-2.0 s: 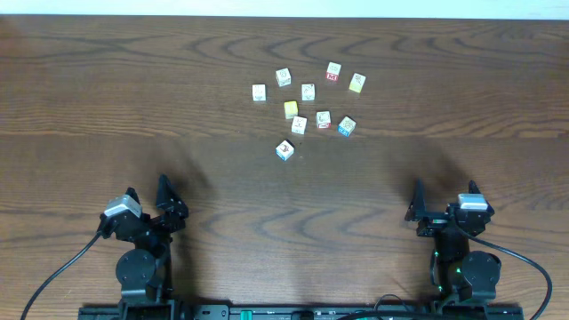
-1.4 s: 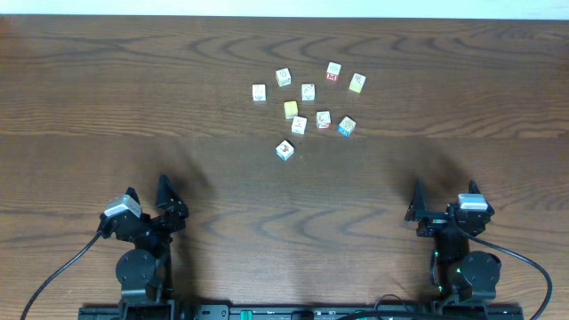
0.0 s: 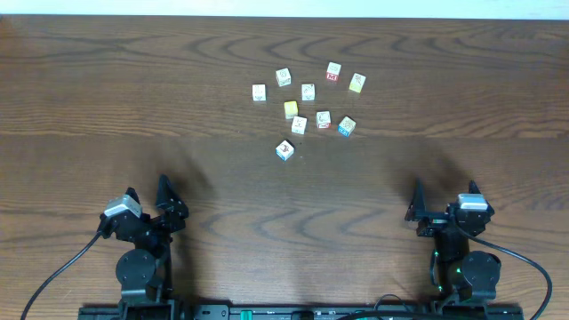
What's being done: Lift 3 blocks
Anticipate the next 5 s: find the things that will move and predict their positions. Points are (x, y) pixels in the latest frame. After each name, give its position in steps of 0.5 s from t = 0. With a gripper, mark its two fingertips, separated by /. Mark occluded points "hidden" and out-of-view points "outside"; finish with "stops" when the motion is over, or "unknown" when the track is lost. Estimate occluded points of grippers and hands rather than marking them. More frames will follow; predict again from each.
robot's right gripper: (418, 180)/(468, 182) (418, 180)/(468, 182) (418, 180)/(468, 182) (418, 180)/(468, 182) (413, 181)/(462, 180) (390, 193)/(435, 181) (390, 178)/(433, 169) (347, 133)/(386, 121) (334, 125)/(365, 129) (339, 118)/(364, 129) (344, 116)/(356, 123)

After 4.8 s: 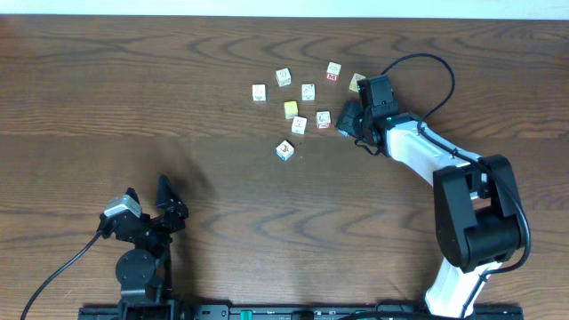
white block with blue side: (347, 127) (346, 133) (346, 138) hidden hidden hidden (326, 186) stops
robot's left gripper: (131, 190)/(162, 178) (131, 190)/(162, 178) (131, 190)/(162, 178) (131, 190)/(162, 178) (131, 190)/(162, 178) (131, 190)/(162, 178) (131, 190)/(162, 178) (131, 190)/(162, 178) (150, 193)/(181, 184) (219, 149)/(250, 150) (247, 157)/(275, 160)
robot's right gripper: (340, 116)/(360, 126) (345, 124)/(353, 128) (336, 129)/(352, 133) (342, 140)/(349, 140) (346, 158)/(355, 158) (327, 175)/(336, 175) (321, 186)/(330, 186) (315, 186)/(335, 186) (313, 135)/(348, 133) (328, 111)/(364, 110) (319, 111)/(350, 109)

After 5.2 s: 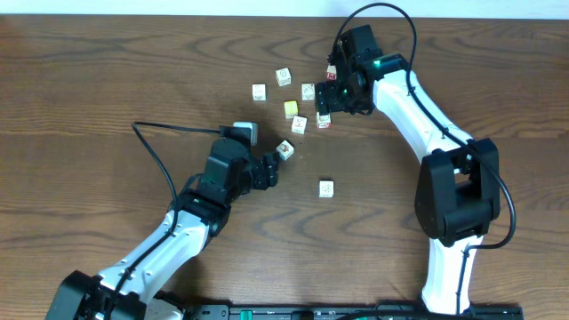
white block with red side: (324, 119) (324, 119) (324, 119) (324, 119) (324, 119) (328, 121) (334, 126) (350, 145) (360, 171) (360, 188) (357, 191)
robot's left gripper: (249, 151)/(277, 154) (265, 154)/(295, 158) (258, 150)/(285, 153) (256, 142)/(283, 143) (263, 136)/(289, 135) (265, 136)/(292, 136) (264, 138)/(291, 139) (273, 139)/(300, 145) (271, 140)/(296, 150) (277, 136)/(297, 147) (279, 141)/(294, 152)
robot's right gripper: (318, 105)/(348, 102) (318, 112)/(346, 109) (317, 122)/(340, 119) (314, 120)/(334, 117) (316, 118)/(334, 115) (322, 119)/(330, 117) (329, 121)/(338, 119) (346, 131)/(356, 129) (354, 173)/(363, 172) (352, 190)/(361, 190) (348, 191)/(357, 191)

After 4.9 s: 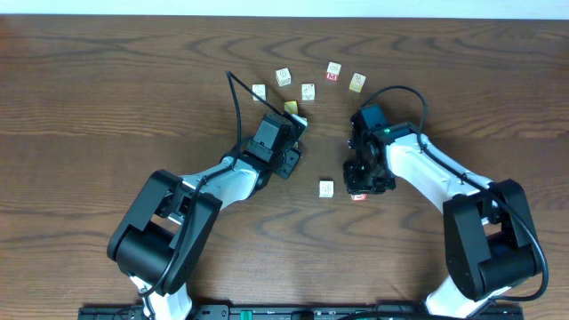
white block with red side: (359, 191) (347, 191) (351, 189) stops
robot's left gripper: (279, 142)/(294, 152) (279, 141)/(294, 151) (283, 143)/(291, 149) (280, 146)/(288, 152) (278, 153)/(288, 158) (293, 173)/(303, 176) (295, 194)/(306, 197) (302, 187)/(313, 189) stops
robot's right gripper: (351, 190)/(360, 190) (340, 190)/(349, 189) (341, 187)/(359, 185) (339, 185)/(361, 183) (345, 158)/(369, 157) (380, 154)/(397, 155) (378, 177)/(394, 177) (376, 181)/(392, 181) (383, 182)/(383, 182) (377, 195)/(377, 195) (364, 189)/(364, 189)

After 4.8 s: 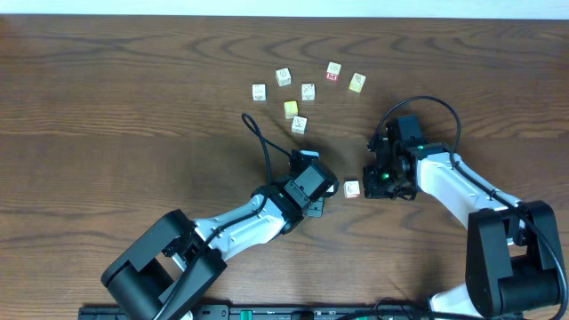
white block with red side: (352, 189) (352, 189) (352, 189) (352, 189) (352, 189) (352, 189) (351, 189) (348, 189) (343, 190) (338, 191) (334, 192)
robot's left gripper: (301, 189)/(312, 192) (300, 191)/(313, 193) (298, 190)/(322, 195) (297, 190)/(321, 195) (299, 187)/(318, 191) (288, 171)/(308, 175) (264, 172)/(275, 173) (275, 179)/(276, 179) (292, 186)/(293, 186) stops
robot's right gripper: (367, 189)/(367, 189) (363, 189)/(363, 189) (362, 189)/(362, 189) (360, 189)/(360, 189) (360, 189)/(360, 189) (360, 189)/(360, 189) (359, 190)/(359, 190) (356, 190)/(356, 190) (354, 190)/(354, 190) (346, 192)/(346, 192) (347, 192)/(347, 192)

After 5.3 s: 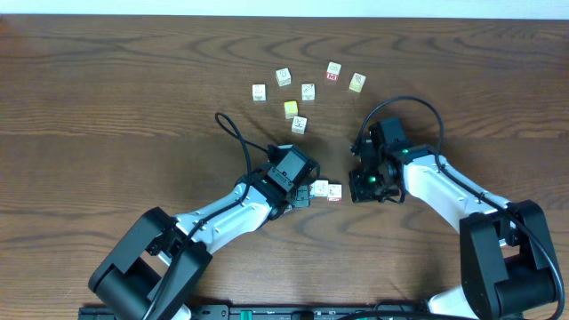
robot's right gripper: (353, 193)/(353, 193) (348, 216)/(348, 216) (337, 209)/(337, 209) (336, 205)/(336, 205) (335, 203)/(335, 203) (332, 205)/(332, 205) (340, 212)/(340, 212) (354, 200)/(354, 200) (345, 197)/(345, 197) (343, 198)/(343, 198) (345, 210)/(345, 210)

